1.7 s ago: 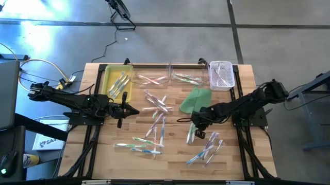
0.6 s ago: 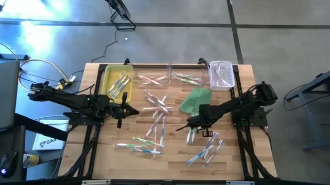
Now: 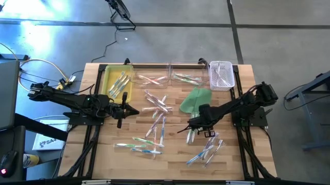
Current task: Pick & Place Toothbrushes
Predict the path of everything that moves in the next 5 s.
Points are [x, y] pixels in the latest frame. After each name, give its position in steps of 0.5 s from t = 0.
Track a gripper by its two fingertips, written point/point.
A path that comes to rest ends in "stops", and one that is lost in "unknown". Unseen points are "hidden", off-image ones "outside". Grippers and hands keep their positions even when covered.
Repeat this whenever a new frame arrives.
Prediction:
green wrapped toothbrush: hidden hidden hidden [208, 121] hidden hidden hidden hidden hidden [188, 65] [190, 68]
robot's right gripper: [206, 124]/[205, 119] [206, 125]/[205, 120] [206, 125]/[206, 124] [206, 124]/[206, 124] [205, 124]/[205, 124] [195, 115]/[195, 115] [186, 100]/[186, 100] [186, 95]/[186, 95] [179, 81]/[179, 81] [182, 67]/[182, 67] [186, 68]/[186, 67]

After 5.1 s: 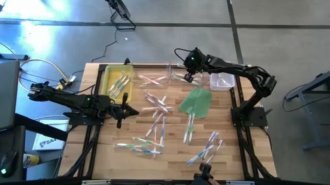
green wrapped toothbrush: [191, 68] [189, 72] [188, 75] stops
robot's right gripper: [187, 69]/[187, 68] [189, 72]/[189, 71] [188, 73]/[190, 70] [186, 71]/[187, 69] [182, 78]/[183, 76] [180, 86]/[180, 84] [180, 94]/[181, 91] [190, 115]/[189, 113] [192, 120]/[192, 118] [192, 121]/[191, 119] [190, 109]/[190, 107]

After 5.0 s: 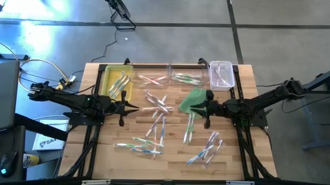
robot's left gripper: [139, 108]/[139, 109] [139, 104]/[139, 109] [143, 107]/[143, 112] [146, 105]/[146, 110] [149, 107]/[149, 111] [148, 106]/[149, 110] [148, 105]/[149, 110] [151, 103]/[151, 107] [150, 107]/[150, 111] stops

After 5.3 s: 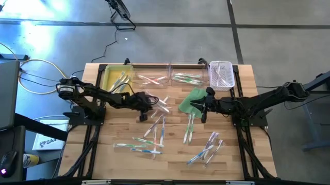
pink wrapped toothbrush: [157, 105] [157, 104] [157, 104] [159, 105] [161, 106] [158, 93] [154, 75] [152, 69] [151, 73] [151, 76] [151, 76]
pale pink wrapped toothbrush: [158, 108] [163, 108] [165, 108] [167, 109] [169, 110] stops
robot's left gripper: [152, 108]/[153, 109] [159, 109]/[159, 109] [163, 109]/[163, 109] [164, 110]/[164, 110] [163, 108]/[163, 108] [158, 92]/[158, 93] [148, 74]/[148, 75] [140, 71]/[140, 71] [144, 74]/[144, 74] [144, 78]/[144, 78] [144, 76]/[145, 78]

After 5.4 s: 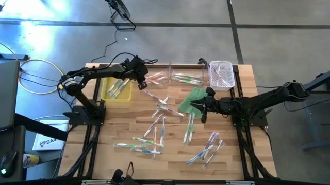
robot's left gripper: [144, 76]/[145, 78] [150, 72]/[151, 74] [156, 71]/[157, 73] [156, 71]/[157, 74] [156, 71]/[157, 74] [156, 70]/[157, 73] [158, 73]/[159, 76] [163, 85]/[163, 89] [154, 95]/[154, 99] [150, 109]/[149, 112] [148, 114]/[147, 117]

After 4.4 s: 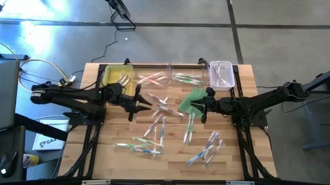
robot's left gripper: [153, 106]/[151, 109] [148, 114]/[147, 117] [148, 114]/[147, 117] [148, 114]/[147, 117] [148, 114]/[147, 117] [149, 112]/[147, 116] [149, 108]/[149, 111] stops
robot's right gripper: [190, 103]/[191, 102] [190, 103]/[190, 101] [189, 107]/[190, 105] [179, 111]/[179, 109] [175, 115]/[176, 114] [176, 115]/[177, 109] [177, 114]/[179, 109] [176, 116]/[179, 111] [177, 115]/[180, 111] [178, 115]/[180, 110] [172, 114]/[174, 109]

